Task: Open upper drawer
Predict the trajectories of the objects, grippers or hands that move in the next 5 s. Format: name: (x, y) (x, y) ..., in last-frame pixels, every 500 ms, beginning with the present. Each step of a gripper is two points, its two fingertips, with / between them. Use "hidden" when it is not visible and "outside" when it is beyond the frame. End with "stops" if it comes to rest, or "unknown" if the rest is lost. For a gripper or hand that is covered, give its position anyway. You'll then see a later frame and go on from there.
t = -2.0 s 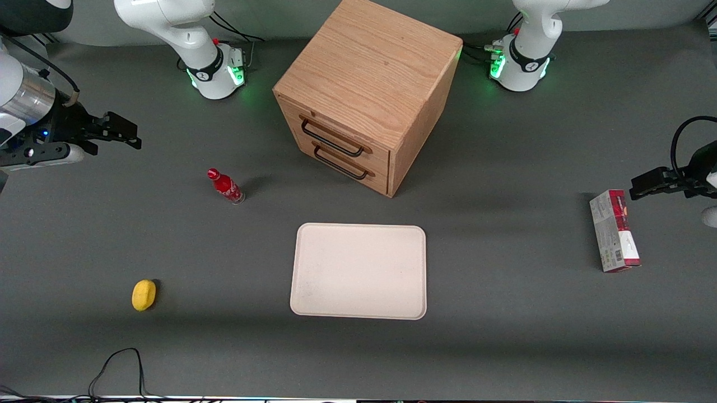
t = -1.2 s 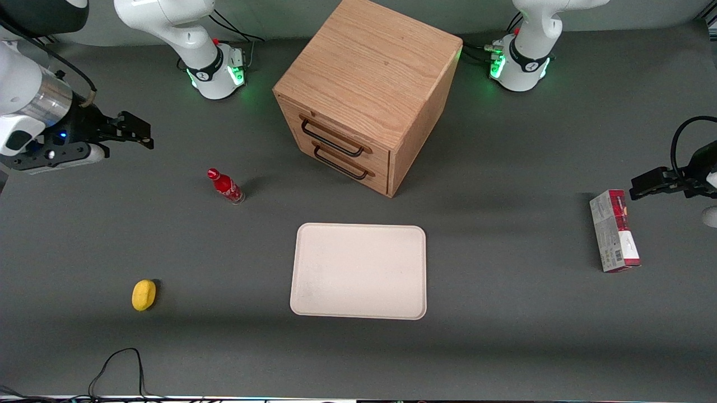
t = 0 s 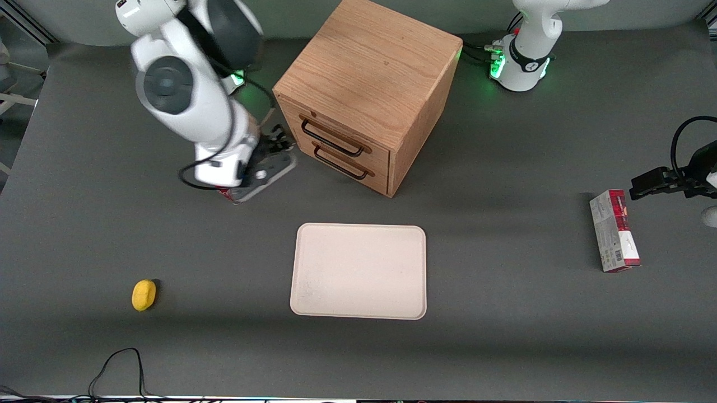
wooden upper drawer: (360, 96) (360, 96) (360, 96) (360, 96) (360, 96) (360, 96) (358, 99) (354, 105) (347, 116) (337, 131) (328, 146)
gripper: (257, 177)/(289, 154) (308, 172)/(330, 143) (311, 175)/(332, 146) (312, 173)/(332, 144) (309, 170)/(330, 142) (309, 170)/(329, 142) (310, 173)/(329, 144) (301, 182)/(320, 153) (297, 195)/(317, 166) (281, 210)/(303, 183) (268, 227)/(292, 201)

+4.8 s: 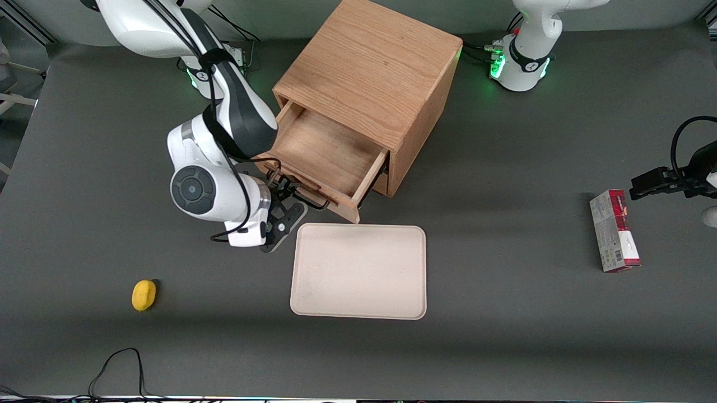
wooden upper drawer: (332, 140) (324, 152) (316, 164) (310, 173) (307, 178) stops
gripper: (273, 220)/(296, 193) (264, 235)/(288, 209) (256, 250)/(280, 224) (249, 262)/(274, 236) (247, 265)/(272, 239) (248, 265)/(272, 238) (237, 269)/(263, 240) (221, 272)/(249, 243) (153, 227)/(186, 200) (108, 192)/(143, 175) (111, 185)/(149, 172)

